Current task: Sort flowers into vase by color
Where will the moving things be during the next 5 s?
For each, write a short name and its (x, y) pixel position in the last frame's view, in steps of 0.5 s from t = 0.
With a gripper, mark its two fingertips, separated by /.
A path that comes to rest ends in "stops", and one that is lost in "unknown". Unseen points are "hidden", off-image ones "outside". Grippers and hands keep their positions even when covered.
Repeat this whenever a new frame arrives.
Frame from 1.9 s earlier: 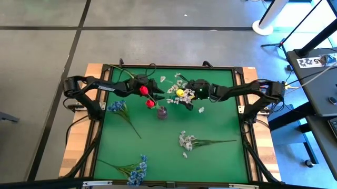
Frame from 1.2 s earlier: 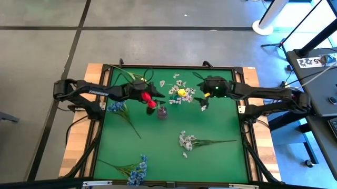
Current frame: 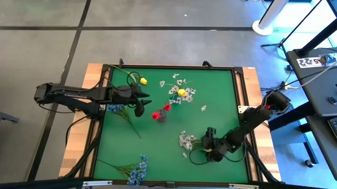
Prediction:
white blossom bunch: (200, 142) (198, 142) (207, 100) (217, 58) (201, 63) (188, 68) (180, 72) (177, 78) (181, 82) (185, 84) (185, 84)
white blossom bunch: (181, 93) (181, 93) (181, 93) (181, 93) (181, 94) (179, 94) (178, 95) (175, 96) (174, 94) stops
yellow tulip: (180, 94) (180, 94) (180, 94) (180, 94) (180, 94) (179, 95) (178, 94) (174, 93) (172, 90) stops
robot's left gripper: (150, 96)/(151, 101) (150, 96)/(151, 101) (151, 96)/(152, 102) (152, 102)/(152, 108) (152, 110)/(152, 116) (151, 108)/(152, 114) (150, 103)/(151, 108) (145, 94)/(148, 99) (143, 87)/(146, 91) (136, 81)/(139, 85) (137, 75)/(139, 80)
robot's right gripper: (200, 150)/(201, 139) (199, 145)/(200, 143) (201, 132)/(201, 131) (207, 64)/(207, 64) (189, 61)/(189, 61) (181, 72)/(181, 72) (175, 77)/(175, 76) (174, 81)/(174, 80) (181, 88)/(181, 81) (196, 87)/(197, 78) (201, 87)/(202, 79)

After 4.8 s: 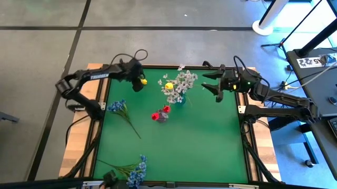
yellow tulip: (132, 75) (132, 72) (132, 69) (130, 71) (127, 92) (128, 121) (135, 140) (146, 147) (158, 154) (167, 142) (174, 119)
robot's left gripper: (137, 76)/(139, 80) (137, 76)/(138, 80) (140, 76)/(140, 76) (136, 72)/(136, 72) (134, 89)/(134, 89) (128, 125)/(128, 125) (140, 157)/(140, 157) (160, 161)/(160, 161) (164, 156)/(164, 157) (160, 151)/(159, 154) (151, 154)/(150, 159)
robot's right gripper: (202, 84)/(203, 75) (201, 89)/(202, 82) (201, 90)/(201, 82) (202, 112)/(201, 101) (208, 115)/(208, 104) (210, 146)/(207, 134) (196, 166)/(192, 155) (173, 160)/(172, 149) (161, 159)/(161, 149) (165, 151)/(165, 150) (182, 112)/(182, 112)

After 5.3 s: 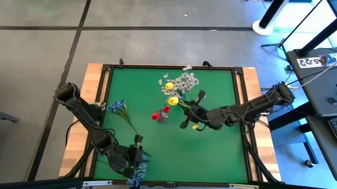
yellow tulip: (179, 104) (179, 96) (180, 90) (180, 94) stops
blue flower bunch: (130, 170) (130, 170) (130, 170) (130, 170) (130, 170) (130, 170) (131, 169) (141, 166) (150, 162) (128, 117) (138, 93)
robot's left gripper: (150, 157)/(149, 161) (149, 158)/(148, 162) (151, 155)/(150, 159) (149, 147)/(149, 150) (123, 156)/(123, 161) (117, 163)/(117, 169) (121, 167)/(120, 171) (136, 163)/(136, 163) (150, 161)/(150, 162) (140, 123)/(140, 124) (148, 98)/(148, 99)
robot's right gripper: (176, 100)/(177, 100) (177, 93)/(177, 93) (178, 90)/(179, 90) (180, 94)/(185, 88) (185, 104)/(190, 94) (190, 107)/(196, 96) (190, 107)/(196, 96) (200, 141)/(200, 127) (194, 156)/(194, 143) stops

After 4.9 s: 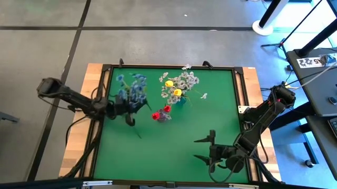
blue flower bunch: (135, 93) (148, 92) (151, 94) (155, 96) (154, 98) (153, 101) stops
blue flower bunch: (122, 113) (122, 113) (122, 113) (122, 113) (122, 113) (122, 113) (122, 113) (122, 113) (123, 112) (130, 109) (128, 107)
robot's left gripper: (146, 101)/(146, 102) (159, 102)/(159, 103) (160, 105)/(160, 105) (161, 103)/(161, 104) (162, 109)/(162, 109) (160, 106)/(160, 111) (145, 113)/(145, 118) (125, 116)/(129, 119) (121, 116)/(126, 117) (128, 109)/(133, 109) (128, 107)/(132, 107)

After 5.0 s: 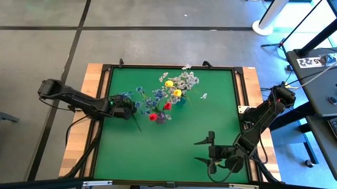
red tulip: (156, 116) (156, 116) (156, 116) (156, 116) (156, 116) (156, 116) (156, 116) (155, 114) (151, 109) stops
red tulip: (166, 109) (166, 109) (166, 109) (166, 109) (166, 109) (166, 109) (166, 109) (165, 107) (161, 103) (159, 102) (157, 100)
blue flower bunch: (152, 103) (152, 103) (152, 103) (152, 103) (152, 103) (152, 103) (152, 103) (152, 101) (150, 95) (150, 95) (145, 96)
blue flower bunch: (128, 107) (134, 116) (134, 139) (144, 148) (157, 159) (158, 159) (176, 144) (168, 116) (164, 108) (160, 102) (156, 100)
purple glass vase: (161, 118) (161, 118) (161, 118) (161, 118) (161, 118) (161, 118) (161, 118) (160, 116) (157, 113) (155, 112) (153, 111)
robot's left gripper: (128, 107)/(132, 107) (136, 117)/(136, 117) (131, 142)/(131, 142) (142, 150)/(142, 150) (155, 162)/(155, 163) (155, 161)/(155, 162) (139, 163)/(138, 169) (142, 155)/(142, 161) (139, 155)/(138, 161) (140, 129)/(141, 134) (144, 113)/(145, 117)
robot's right gripper: (194, 158)/(194, 145) (194, 159)/(194, 146) (194, 161)/(193, 148) (178, 169)/(178, 157) (155, 168)/(156, 155) (153, 161)/(153, 158) (168, 142)/(168, 142) (161, 113)/(161, 113) (159, 110)/(159, 110) (157, 105)/(158, 105) (155, 102)/(156, 101)

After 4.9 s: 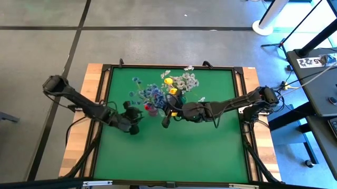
red tulip: (149, 108) (151, 108) (154, 107) (153, 108) (153, 109) (154, 110) (155, 113) (156, 116) stops
red tulip: (157, 100) (157, 98) (157, 98) (156, 97) (157, 97) (158, 98) (160, 101) (161, 103) (165, 104) stops
yellow tulip: (176, 93) (175, 93) (175, 93) (174, 93) (173, 93) (174, 93) (177, 92) (179, 91) (184, 90) (194, 87) (205, 113)
blue flower bunch: (145, 96) (144, 98) (143, 99) (142, 101) (144, 102) (147, 103) (148, 105) (150, 108) stops
blue flower bunch: (156, 100) (156, 99) (155, 98) (152, 98) (151, 99) (152, 101) (153, 104) (155, 106) stops
purple glass vase: (153, 111) (152, 110) (153, 111) (152, 111) (152, 111) (153, 113) (154, 116) (155, 118) stops
robot's left gripper: (143, 113)/(144, 117) (142, 111)/(143, 115) (149, 109)/(149, 113) (148, 114)/(148, 118) (144, 98)/(144, 102) (151, 106)/(151, 110) (150, 109)/(150, 114) (140, 105)/(140, 110) (136, 106)/(136, 109) (130, 108)/(128, 112) (130, 109)/(128, 113)
robot's right gripper: (156, 102)/(156, 102) (155, 102)/(155, 102) (155, 100)/(155, 99) (153, 100)/(153, 99) (152, 100)/(152, 99) (151, 101)/(152, 101) (153, 106)/(154, 105) (157, 109)/(161, 100) (162, 118)/(164, 105) (172, 111)/(176, 98) (170, 103)/(175, 94)

